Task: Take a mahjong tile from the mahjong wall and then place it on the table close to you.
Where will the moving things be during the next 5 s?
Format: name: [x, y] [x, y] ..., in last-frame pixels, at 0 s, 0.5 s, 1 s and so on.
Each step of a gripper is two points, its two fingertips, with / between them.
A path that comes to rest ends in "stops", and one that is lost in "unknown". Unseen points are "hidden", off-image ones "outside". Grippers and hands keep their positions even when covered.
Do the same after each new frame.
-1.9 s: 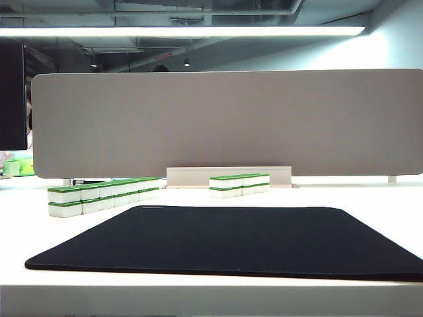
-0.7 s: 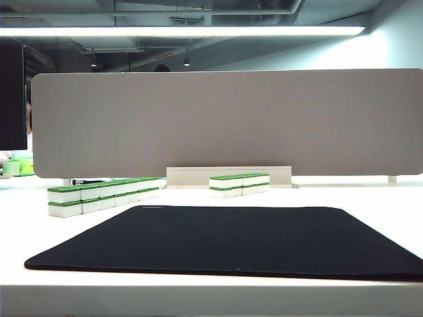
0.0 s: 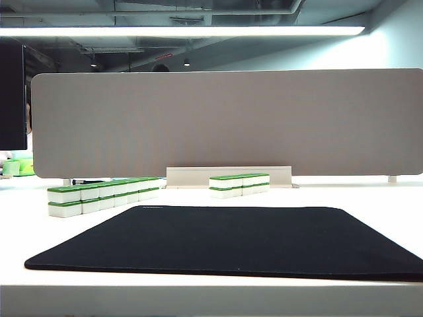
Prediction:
robot's left gripper: outside outside outside outside outside [5, 78]/[6, 78] [19, 101]/[21, 101] [39, 103]/[49, 100] [47, 106]/[64, 103] [48, 137]/[77, 138] [48, 152]/[78, 153]
robot's right gripper: outside outside [407, 45]/[407, 45] [382, 49]/[382, 49] [370, 21]/[370, 21] [366, 13]/[366, 13] [366, 15]/[366, 15] [367, 16]/[367, 16] [365, 14]/[365, 14] [366, 18]/[366, 18] [368, 24]/[368, 24]

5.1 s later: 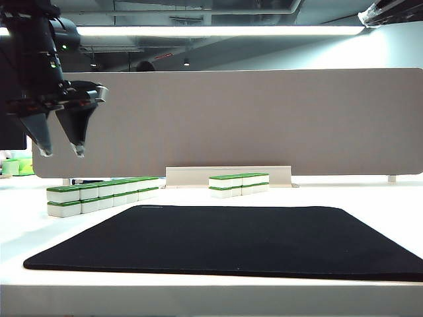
green and white mahjong tile: [63, 195] [63, 195] [63, 195] [63, 195] [63, 195] [62, 195] [60, 195] [67, 184] [101, 141] [181, 134] [247, 145]
green and white mahjong tile: [64, 209] [64, 209] [64, 209] [64, 209] [64, 209] [62, 209] [60, 209] [66, 198] [102, 156] [183, 148] [251, 160]
robot's left gripper: [49, 154]/[80, 156] [47, 184]/[76, 187] [46, 202]/[74, 206] [48, 205]/[76, 209] [48, 207]/[75, 211] [51, 212]/[70, 214] [51, 212]/[69, 214] [47, 193]/[65, 194] [99, 157]/[116, 158] [182, 151]/[196, 153] [245, 161]/[260, 164]

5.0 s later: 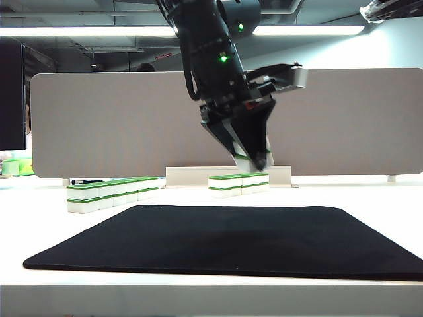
green and white mahjong tile: [251, 145] [257, 179] [262, 207] stops
green and white mahjong tile: [254, 161] [259, 196] [264, 226] stops
robot's left gripper: [249, 164]/[263, 168] [264, 198]/[276, 204] [257, 228]/[268, 236] [249, 227]/[264, 241] [210, 182]/[219, 197] [115, 157]/[126, 169] [77, 152]/[92, 164] [69, 153]/[94, 162] [69, 174]/[95, 181] [69, 195]/[94, 202] [72, 204]/[90, 209]
robot's right gripper: [370, 20]/[370, 20] [373, 28]/[373, 28] stops

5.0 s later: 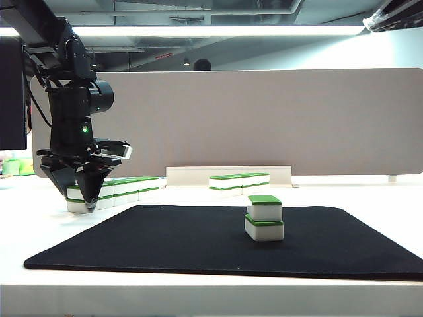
green and white mahjong tile: [83, 192] [81, 193] [79, 169] [123, 158] [190, 166] [216, 195] [225, 204] [226, 206] [224, 209] stops
green and white mahjong tile: [83, 205] [82, 206] [79, 183] [125, 173] [189, 183] [215, 215] [225, 224] [226, 226] [224, 230] stops
robot's left gripper: [72, 204]/[90, 209] [72, 204]/[88, 208] [69, 184]/[86, 187] [112, 177]/[126, 178] [188, 180]/[195, 184] [211, 215]/[218, 219] [221, 228]/[229, 231] [218, 233]/[228, 237] [207, 232]/[222, 238] [182, 204]/[193, 213] [160, 120]/[165, 124]

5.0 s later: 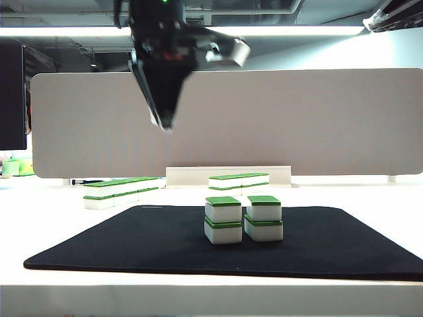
robot's left gripper: [161, 122]/[166, 126] [145, 72]/[145, 73] [96, 45]/[97, 45] [101, 34]/[101, 35] [119, 23]/[120, 24] [62, 33]/[64, 34] outside outside outside stops
robot's right gripper: [374, 30]/[374, 30] [374, 30]/[374, 30] [374, 30]/[374, 30] [374, 30]/[374, 30] [374, 30]/[374, 30] [374, 30]/[374, 30] [374, 30]/[374, 30] [374, 30]/[374, 30] [374, 30]/[374, 30] [374, 30]/[374, 30] [387, 60]/[387, 60]

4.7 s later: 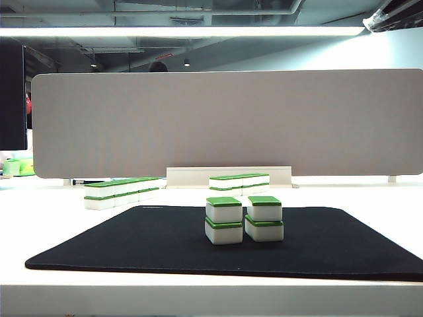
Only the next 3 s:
robot's right gripper: [374, 30]/[374, 30] [415, 84]/[415, 84] outside outside outside outside outside

